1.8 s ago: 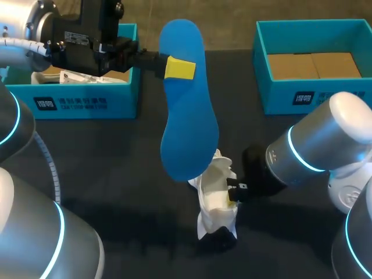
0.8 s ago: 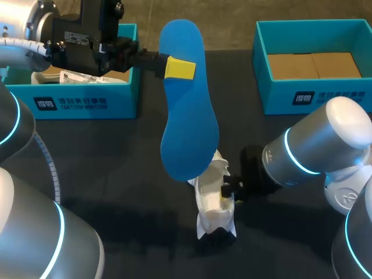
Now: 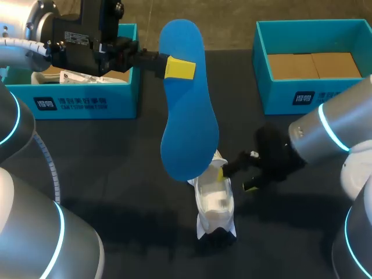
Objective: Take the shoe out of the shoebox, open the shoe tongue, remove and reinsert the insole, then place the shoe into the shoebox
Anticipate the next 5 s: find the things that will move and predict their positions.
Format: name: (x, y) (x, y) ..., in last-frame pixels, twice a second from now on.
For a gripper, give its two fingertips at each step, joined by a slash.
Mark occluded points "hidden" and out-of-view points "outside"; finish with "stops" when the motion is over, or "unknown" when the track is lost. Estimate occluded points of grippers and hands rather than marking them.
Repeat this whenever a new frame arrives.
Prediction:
blue and black insole: (188, 105) (188, 105) (188, 105) (188, 105) (188, 105) (188, 105) (185, 95) (181, 82) (177, 70) (178, 78) (181, 91)
robot's left gripper: (194, 71)/(193, 71) (194, 71)/(193, 71) (194, 71)/(193, 71) (194, 71)/(193, 71) (194, 71)/(193, 71) (194, 71)/(193, 71) (190, 58)/(190, 60) (187, 53)/(187, 56) (189, 59)/(188, 62) (194, 70)/(194, 73) (192, 95)/(191, 97)
robot's right gripper: (218, 180)/(242, 188) (224, 165)/(244, 176) (249, 144)/(259, 162) (260, 132)/(267, 153) (262, 127)/(267, 148) (265, 118)/(269, 141) stops

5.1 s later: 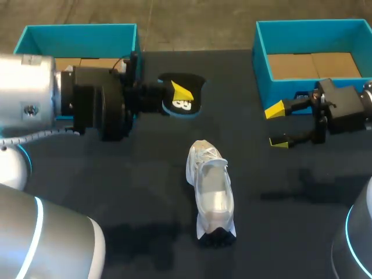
blue and black insole: (182, 94) (178, 104) (173, 107) (175, 106) (173, 105) (170, 103) (173, 97) (176, 95) (181, 96) (187, 99) (191, 102)
robot's left gripper: (191, 98)/(191, 100) (187, 108)/(186, 110) (176, 115)/(176, 117) (177, 111)/(177, 113) (177, 111)/(176, 112) (173, 111)/(173, 112) (175, 102)/(175, 103) (178, 104)/(177, 105) (182, 104)/(182, 105) (189, 108)/(189, 109) (194, 112)/(194, 113)
robot's right gripper: (266, 117)/(270, 141) (266, 117)/(270, 141) (266, 117)/(270, 141) (266, 117)/(270, 141) (266, 117)/(270, 141) (266, 117)/(270, 141) (266, 117)/(270, 141) (266, 117)/(270, 141) (266, 117)/(270, 141) (266, 117)/(270, 141) (256, 108)/(260, 132)

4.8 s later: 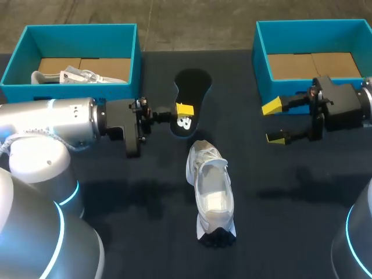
blue and black insole: (191, 102) (192, 102) (194, 103) (197, 106) (199, 108) (199, 109) (199, 109) (199, 110) (199, 108) (199, 106) (202, 116)
robot's left gripper: (192, 112)/(192, 113) (194, 112)/(194, 112) (194, 111)/(194, 112) (198, 118)/(197, 118) (202, 123)/(201, 123) (203, 123)/(203, 124) (204, 124)/(204, 124) (205, 125)/(205, 126) (205, 125)/(205, 126) (202, 124)/(200, 129) (182, 110)/(174, 128)
robot's right gripper: (263, 114)/(267, 138) (244, 102)/(249, 128) (241, 101)/(246, 126) (219, 91)/(225, 116) (201, 86)/(207, 111) (201, 88)/(206, 110) (204, 92)/(206, 105) (202, 94)/(203, 103) (199, 98)/(199, 101) (199, 100)/(199, 101) (203, 111)/(203, 112)

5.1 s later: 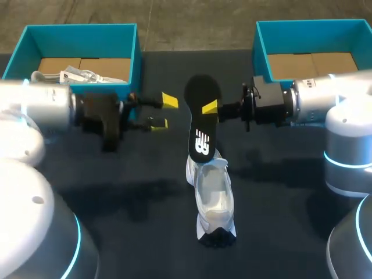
robot's left gripper: (177, 105)/(167, 124) (165, 96)/(146, 112) (171, 71)/(147, 89) (195, 47)/(165, 65) (214, 41)/(180, 54) (223, 47)/(186, 51) (221, 50)/(184, 50) (207, 54)/(171, 62) (201, 54)/(173, 69) (183, 50)/(163, 73) (176, 56)/(160, 83)

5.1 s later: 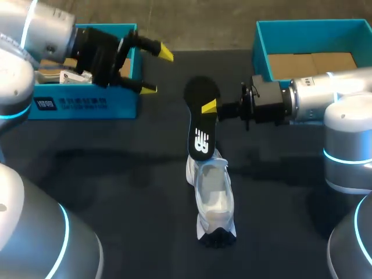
blue and black insole: (202, 117) (202, 117) (202, 117) (202, 117) (202, 117) (202, 117) (202, 118) (202, 118) (201, 120) (197, 124) (193, 129)
robot's left gripper: (171, 60)/(157, 88) (169, 81)/(162, 109) (175, 86)/(172, 114) (186, 90)/(187, 116) (197, 95)/(198, 110) (204, 97)/(204, 107) (206, 98)/(206, 108) (206, 100)/(206, 108) (205, 103)/(206, 104) (204, 103)/(204, 105) (196, 114)/(196, 116)
robot's right gripper: (202, 112)/(202, 113) (202, 112)/(202, 113) (202, 112)/(202, 113) (202, 112)/(202, 113) (202, 112)/(202, 113) (202, 112)/(202, 113) (202, 112)/(202, 113) (202, 112)/(202, 113) (202, 112)/(202, 113) (202, 109)/(204, 118) (222, 110)/(231, 128)

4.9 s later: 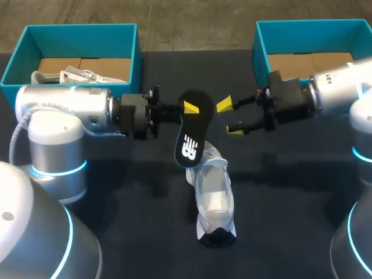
blue and black insole: (194, 128) (189, 133) (189, 140) (194, 148) (196, 151) (197, 154) (197, 160) (197, 164) (198, 169) (199, 178) (199, 184)
robot's left gripper: (199, 112)/(198, 114) (192, 123)/(191, 125) (193, 126)/(193, 128) (199, 139)/(199, 141) (199, 144)/(198, 146) (201, 150)/(201, 153) (203, 160)/(203, 162) (202, 160)/(202, 163) (206, 167)/(206, 170) (203, 179)/(203, 182) (206, 183)/(206, 186)
robot's right gripper: (216, 110)/(225, 129) (239, 111)/(247, 127) (240, 118)/(248, 128) (268, 143)/(272, 137) (275, 147)/(279, 139) (285, 171)/(284, 149) (289, 186)/(287, 161) (289, 188)/(287, 162) (289, 203)/(283, 173) (280, 221)/(273, 189) (272, 220)/(265, 188)

